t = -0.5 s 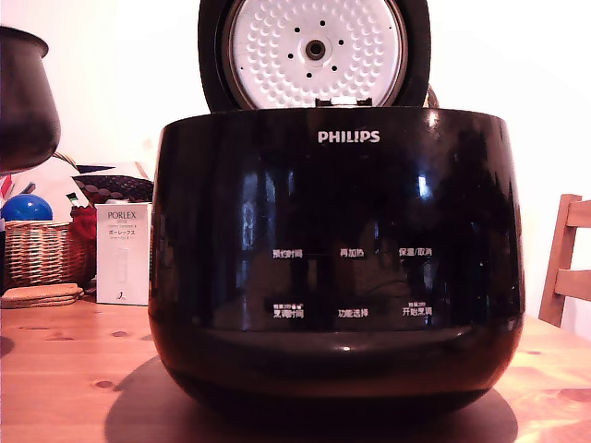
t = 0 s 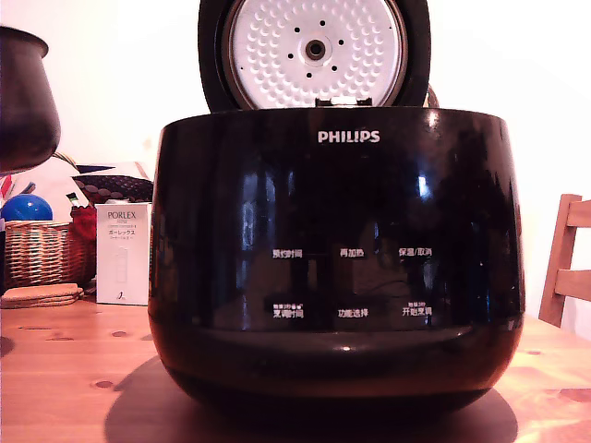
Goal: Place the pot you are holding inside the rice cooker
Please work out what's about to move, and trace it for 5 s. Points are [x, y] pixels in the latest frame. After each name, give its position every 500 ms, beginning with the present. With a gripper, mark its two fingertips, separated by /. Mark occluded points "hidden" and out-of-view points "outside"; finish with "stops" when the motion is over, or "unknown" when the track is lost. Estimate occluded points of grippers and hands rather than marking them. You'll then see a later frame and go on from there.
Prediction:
dark metal inner pot: [5, 100] [57, 72] [109, 44] [188, 24] [265, 38] [314, 66] [310, 82] [310, 83] [309, 82] [312, 97] [318, 123]
black robot gripper: outside outside outside outside outside [275, 23]/[286, 14] [296, 76]/[303, 61] [304, 75]/[310, 60] [313, 69]/[317, 55] [318, 84]/[322, 71] [319, 111]/[323, 98]

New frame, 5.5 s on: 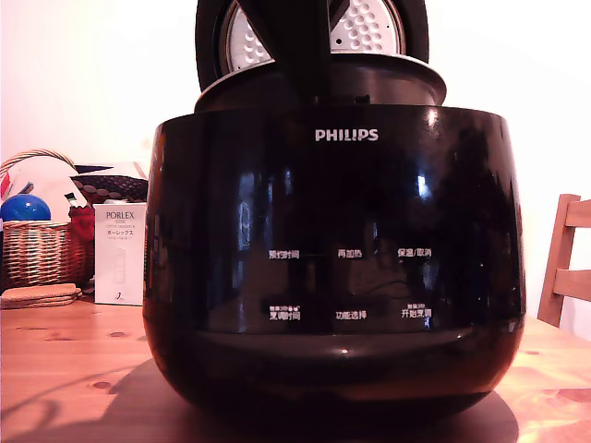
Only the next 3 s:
dark metal inner pot: [321, 132] [327, 142] [331, 175] stops
black robot gripper: [319, 116]/[322, 103] [323, 118]/[327, 105] [315, 120]/[323, 100] [326, 20]/[337, 18] outside outside outside

